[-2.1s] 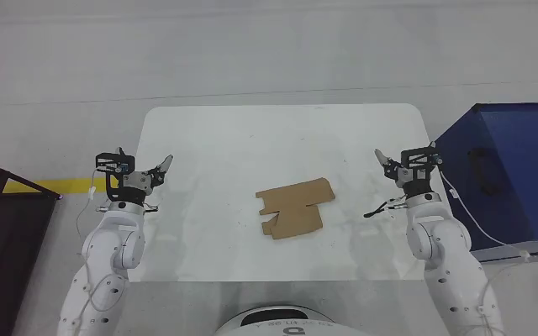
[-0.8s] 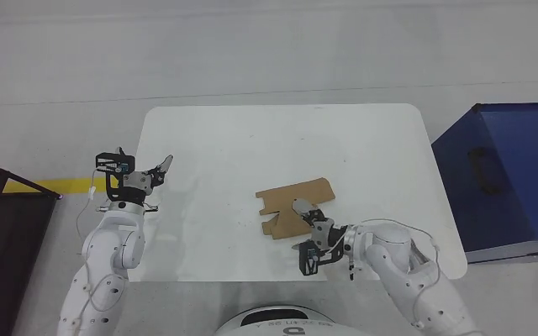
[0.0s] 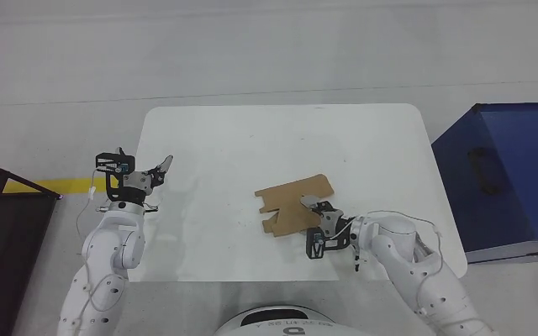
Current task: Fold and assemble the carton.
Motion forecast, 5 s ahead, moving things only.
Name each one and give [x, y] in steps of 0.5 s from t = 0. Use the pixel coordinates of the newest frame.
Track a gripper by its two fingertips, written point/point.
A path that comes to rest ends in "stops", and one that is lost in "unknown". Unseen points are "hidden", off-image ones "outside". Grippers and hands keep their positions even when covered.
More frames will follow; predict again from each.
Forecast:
brown cardboard carton: [294, 204] [291, 194] [291, 193] [304, 177] [356, 117] [398, 67] [361, 67] [324, 67] [289, 68] [265, 75] [314, 66]
robot's right gripper: [302, 235]/[303, 196] [299, 225]/[297, 203] [301, 222]/[298, 204] [303, 200]/[303, 199] [371, 124]/[371, 124] [387, 98]/[388, 98] [355, 93]/[355, 93] [317, 108]/[317, 107] [307, 102]/[307, 101] [290, 94]/[290, 94] [319, 95]/[319, 94]

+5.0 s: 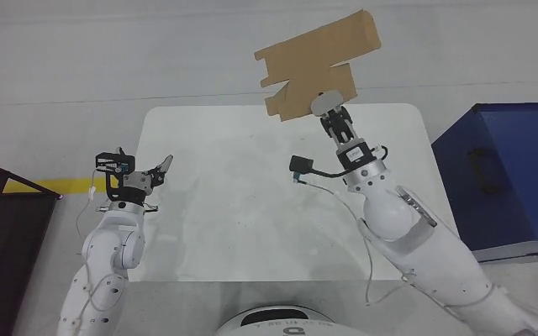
brown cardboard carton: [314, 66] [283, 89] [316, 107] [313, 107] [312, 85] [316, 79] [303, 72] [283, 72] [273, 81] [268, 84] [264, 87]
robot's left gripper: [118, 150]/[174, 157] [118, 150]/[174, 157] [118, 150]/[174, 157] [122, 149]/[177, 157] [234, 149]/[246, 172] [257, 151]/[245, 165] [281, 139]/[257, 147] [276, 129]/[265, 138] [270, 124]/[265, 128] [268, 125]/[267, 126] [263, 125]/[263, 125]
robot's right gripper: [319, 95]/[319, 94] [301, 113]/[301, 113] [332, 142]/[333, 141] [325, 139]/[326, 139] [325, 115]/[325, 115] [327, 110]/[327, 109] [304, 100]/[304, 100] [299, 100]/[300, 100] [284, 108]/[284, 107] [278, 111]/[278, 111] [275, 114]/[276, 111]

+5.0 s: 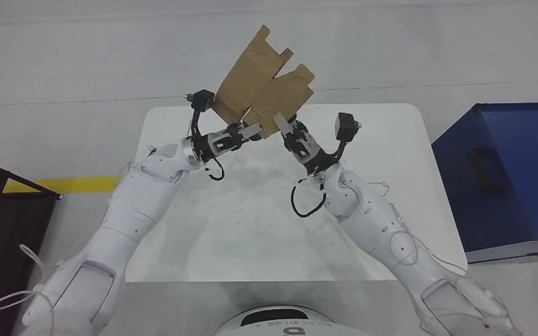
brown cardboard carton: [264, 87] [238, 118] [250, 154] [245, 159] [235, 142] [236, 143] [237, 147] [230, 141] [222, 132] [217, 132] [218, 136]
robot's left gripper: [263, 125]/[263, 125] [235, 131]/[236, 132] [238, 160]/[239, 160] [234, 161]/[235, 161] [217, 139]/[217, 140] [230, 145]/[230, 146] [225, 141]/[225, 141] [220, 142]/[221, 142] [213, 133]/[214, 133] [208, 128]/[208, 128] [205, 129]/[205, 129]
robot's right gripper: [275, 114]/[276, 111] [328, 114]/[336, 89] [286, 143]/[293, 107] [251, 164]/[269, 127] [267, 163]/[284, 119] [252, 170]/[264, 125] [240, 175]/[255, 137] [262, 187]/[272, 139] [266, 186]/[268, 152] [265, 152]/[255, 148] [259, 145]/[254, 146]

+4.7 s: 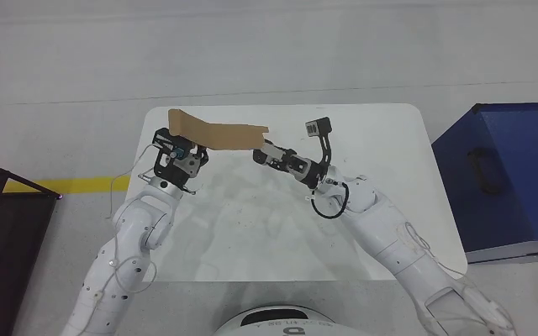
brown cardboard carton: [218, 134] [218, 138] [225, 131] [231, 132] [233, 133] [229, 140] [222, 151] [227, 143] [227, 149] [224, 147] [244, 137]
robot's left gripper: [207, 129]/[207, 129] [206, 130]/[206, 131] [196, 124]/[208, 130] [182, 126]/[216, 142] [211, 111]/[239, 134] [213, 112]/[232, 131] [201, 106]/[220, 116] [221, 111]/[240, 126] [229, 120]/[248, 138] [217, 123]/[237, 141] [207, 143]/[227, 170]
robot's right gripper: [265, 147]/[255, 147] [254, 146]/[252, 147] [253, 144]/[253, 144] [268, 135]/[268, 135] [266, 144]/[266, 144] [268, 140]/[268, 140] [259, 155]/[259, 155] [260, 148]/[260, 148] [257, 144]/[257, 145] [260, 148]/[260, 148] [277, 136]/[277, 136]

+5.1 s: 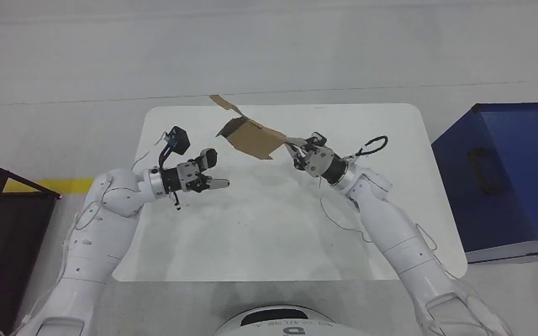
brown cardboard carton: [251, 134] [253, 133] [250, 141] [248, 150] [246, 158] [246, 163] [245, 168] [243, 171] [242, 172] [240, 171] [234, 162]
robot's left gripper: [215, 152]/[229, 184] [221, 153]/[233, 197] [220, 156]/[234, 208] [231, 153]/[237, 201] [227, 152]/[233, 199] [232, 162]/[235, 202] [238, 180]/[239, 200] [243, 186]/[243, 187] [242, 180]/[242, 180] [245, 184]/[245, 185] [247, 179]/[247, 179]
robot's right gripper: [282, 137]/[282, 137] [286, 137]/[285, 137] [284, 144]/[284, 145] [282, 150]/[282, 151] [274, 161]/[273, 162] [274, 164]/[274, 164] [274, 166]/[273, 166] [272, 168]/[272, 169] [282, 147]/[278, 171] [302, 131]/[282, 180] [312, 124]/[282, 170]

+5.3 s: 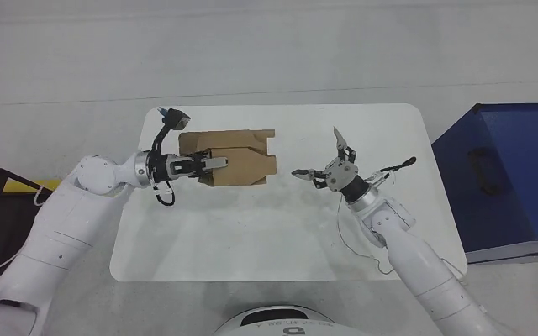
brown cardboard carton: [230, 157] [227, 159] [222, 155] [240, 152] [249, 152] [250, 154] [250, 156] [249, 159] [247, 165] [244, 171] [243, 175]
robot's left gripper: [230, 161]/[230, 161] [222, 156]/[221, 156] [209, 146]/[209, 145] [236, 141]/[236, 141] [242, 142]/[242, 141] [244, 146]/[244, 145] [249, 145]/[249, 145] [246, 150]/[246, 150] [248, 153]/[248, 152] [250, 154]/[250, 153] [255, 156]/[255, 156]
robot's right gripper: [337, 126]/[292, 167] [341, 126]/[293, 164] [304, 140]/[281, 166] [296, 150]/[278, 167] [291, 149]/[275, 167] [286, 153]/[270, 170] [273, 165]/[262, 181] [298, 153]/[278, 172] [277, 162]/[264, 185] [266, 176]/[260, 195] [258, 179]/[254, 198]

